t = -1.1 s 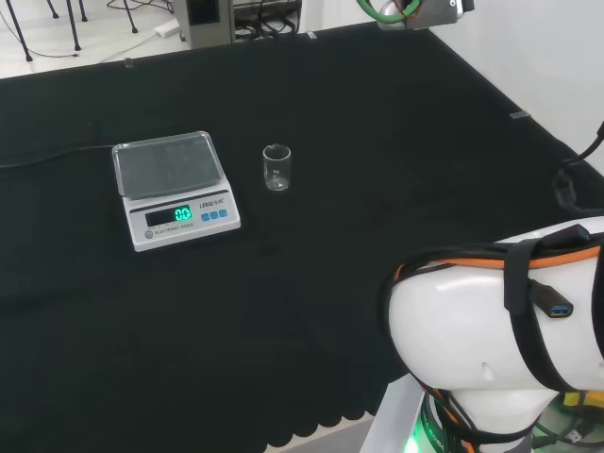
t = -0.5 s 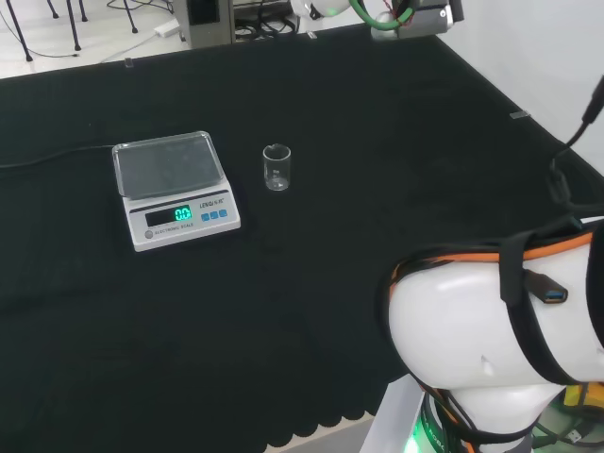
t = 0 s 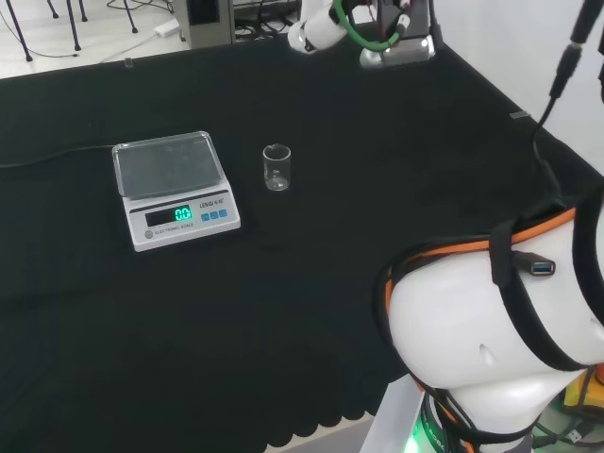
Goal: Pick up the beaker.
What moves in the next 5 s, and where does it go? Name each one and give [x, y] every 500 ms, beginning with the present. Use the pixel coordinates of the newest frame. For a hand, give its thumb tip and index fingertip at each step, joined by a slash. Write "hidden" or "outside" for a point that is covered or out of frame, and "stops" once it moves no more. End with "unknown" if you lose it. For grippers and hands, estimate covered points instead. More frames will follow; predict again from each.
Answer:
five-fingered robot hand: [294, 35]/[306, 2] [285, 65]/[297, 30] [276, 96]/[288, 58] [267, 116]/[277, 75] [254, 134]/[260, 91] [249, 159]/[244, 101] [250, 166]/[242, 113] [255, 168]/[246, 119] [260, 170]/[251, 124] [264, 177]/[255, 134] [266, 186]/[258, 147]

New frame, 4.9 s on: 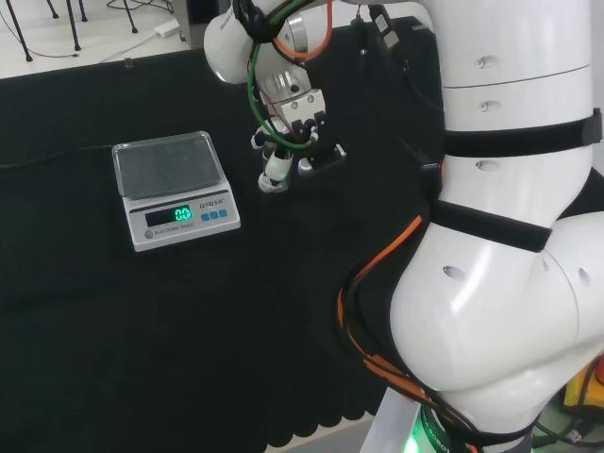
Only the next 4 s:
small clear glass beaker: [277, 170] [277, 172] [277, 174] [277, 175] [275, 174] [273, 168] [272, 164] [271, 139] [272, 113]
five-fingered robot hand: [265, 185]/[258, 145] [268, 188]/[261, 152] [272, 188]/[264, 156] [276, 188]/[267, 160] [274, 188]/[266, 159] [272, 183]/[264, 154] [272, 179]/[261, 150] [272, 152]/[260, 123] [274, 126]/[260, 96]

